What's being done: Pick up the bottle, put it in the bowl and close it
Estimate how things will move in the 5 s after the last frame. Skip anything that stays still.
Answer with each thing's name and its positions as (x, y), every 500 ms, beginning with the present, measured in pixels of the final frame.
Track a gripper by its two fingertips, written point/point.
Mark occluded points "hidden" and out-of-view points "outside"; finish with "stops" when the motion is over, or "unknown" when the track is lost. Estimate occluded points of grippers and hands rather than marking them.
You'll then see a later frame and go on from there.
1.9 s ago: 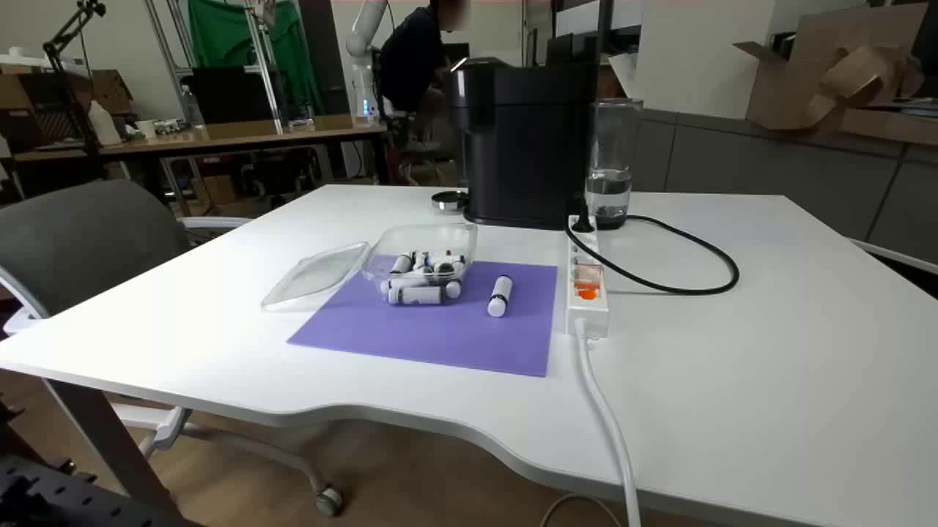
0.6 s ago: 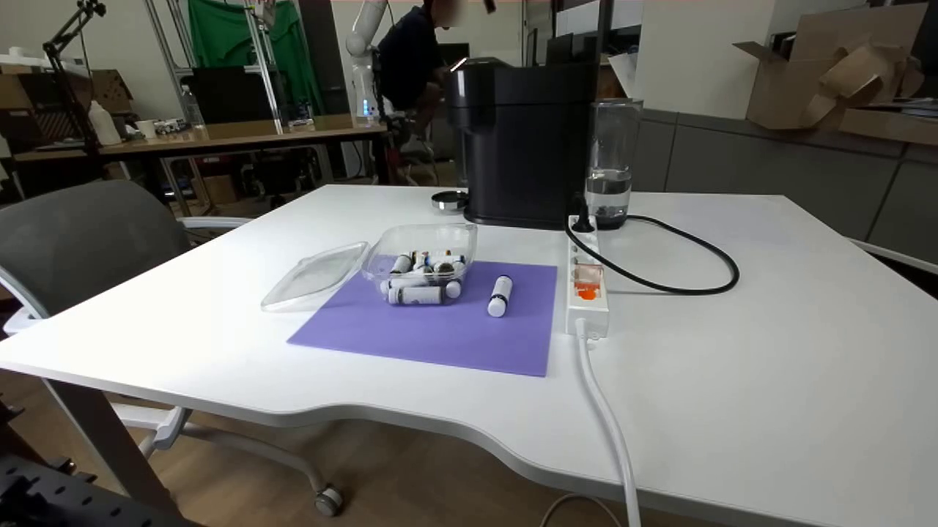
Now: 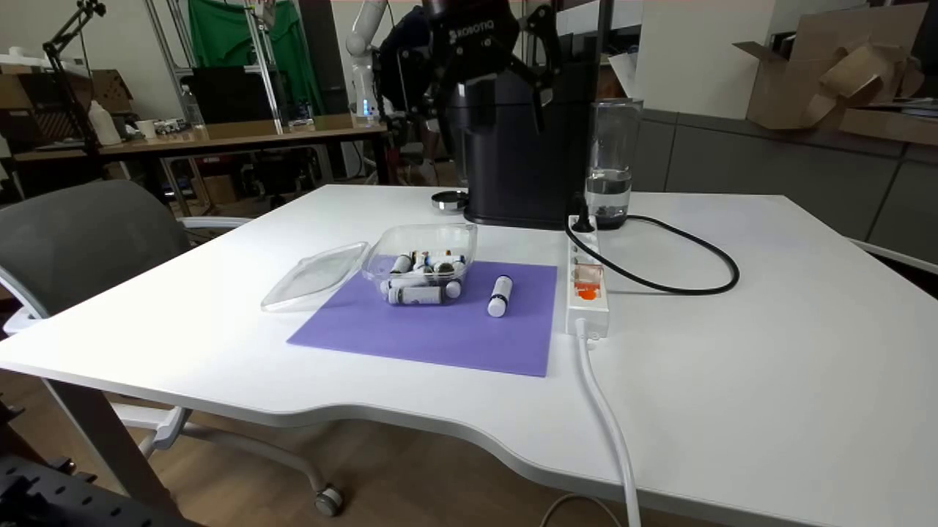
clear hinged lid: (314, 277) (314, 277) (314, 277) (314, 277) (314, 277) (312, 278) (306, 287) (301, 293) (298, 292) (296, 289) (312, 278)
gripper: (538, 132)/(457, 152) (530, 159)/(449, 174) (524, 245)/(448, 251) (540, 285)/(469, 289) (546, 297)/(479, 301) (534, 298)/(488, 301) (508, 297)/(494, 298) (519, 295)/(491, 297) (545, 290)/(485, 293) (539, 296)/(482, 298) (515, 297)/(491, 298)

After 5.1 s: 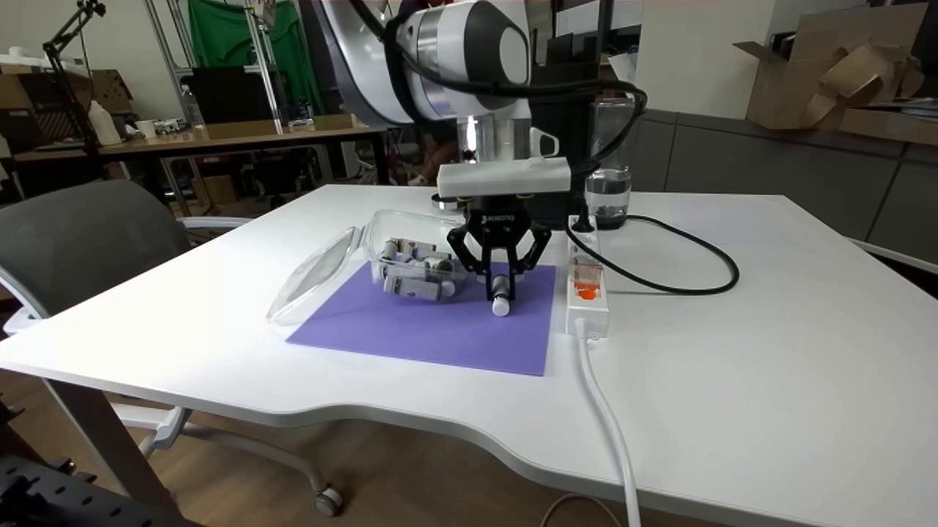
small white bottle: (501, 296) (502, 292) (507, 259) (475, 237) (442, 215) (427, 220) (422, 242) (418, 263) stops
clear hinged lid: (314, 277) (312, 278) (293, 291) stops
gripper: (513, 298)/(492, 299) (511, 296)/(494, 297) (519, 262)/(501, 263) (511, 206)/(493, 209) (460, 203)/(443, 206) (427, 216)/(408, 219) (434, 223)/(385, 230) (423, 214)/(367, 236) (369, 202)/(313, 232) (356, 203)/(297, 235) (352, 202)/(296, 235)

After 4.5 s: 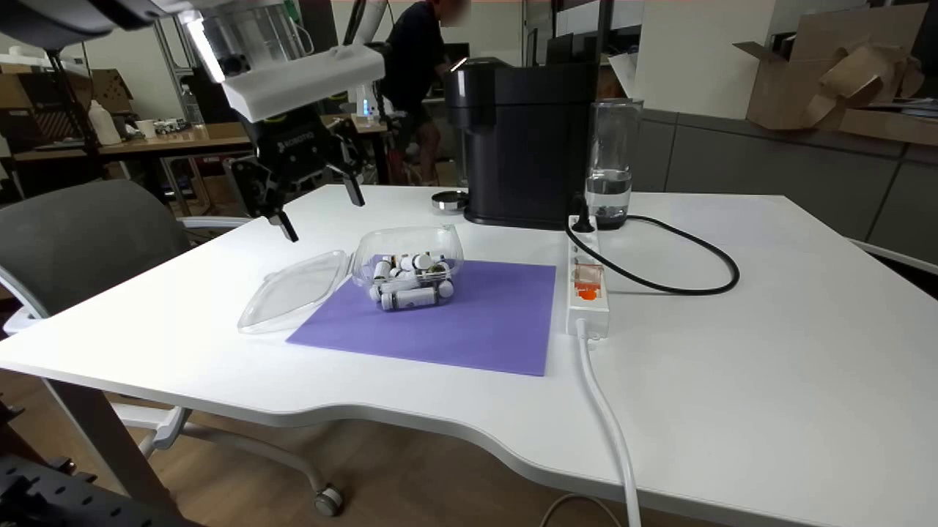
gripper: (356, 203)/(297, 235) (353, 203)/(296, 236) (315, 209)/(274, 250) (307, 225)/(267, 267) (295, 239)/(258, 283) (315, 227)/(292, 272) (309, 221)/(288, 266) (323, 226)/(310, 271) (329, 231)/(316, 275) (330, 247)/(325, 289) (301, 271)/(300, 313)

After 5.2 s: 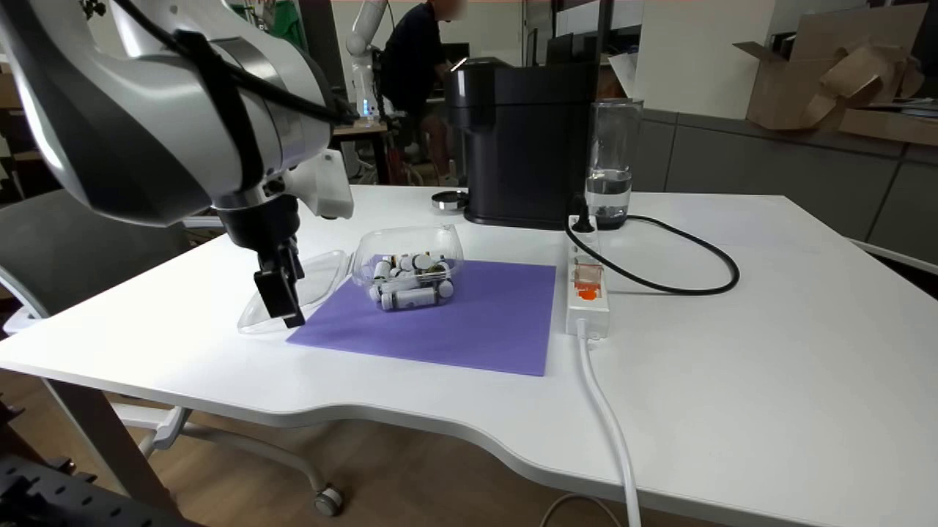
clear hinged lid: (293, 291) (302, 276) (310, 261) (317, 252) (324, 243) (329, 248) (330, 249) (330, 249) (330, 249) (329, 246) (331, 231)
gripper: (295, 278)/(296, 320) (299, 267)/(301, 308) (307, 237)/(303, 277) (319, 211)/(304, 253) (328, 207)/(303, 251) (325, 228)/(294, 272) (327, 245)/(294, 290) (320, 236)/(292, 282) (317, 230)/(297, 277) (328, 225)/(312, 272) (325, 206)/(315, 253)

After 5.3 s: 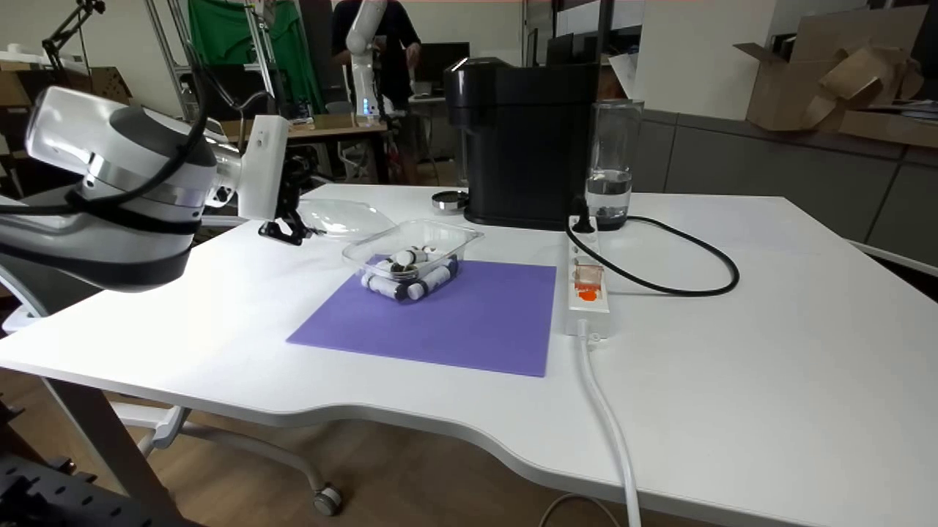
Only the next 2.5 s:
clear hinged lid: (337, 218) (363, 187) (372, 172) (412, 222) (424, 238) (424, 237)
gripper: (327, 184)/(320, 231) (355, 157)/(348, 210) (374, 142)/(364, 198) (374, 119)/(360, 177) (384, 133)/(358, 187) (382, 125)/(346, 168)

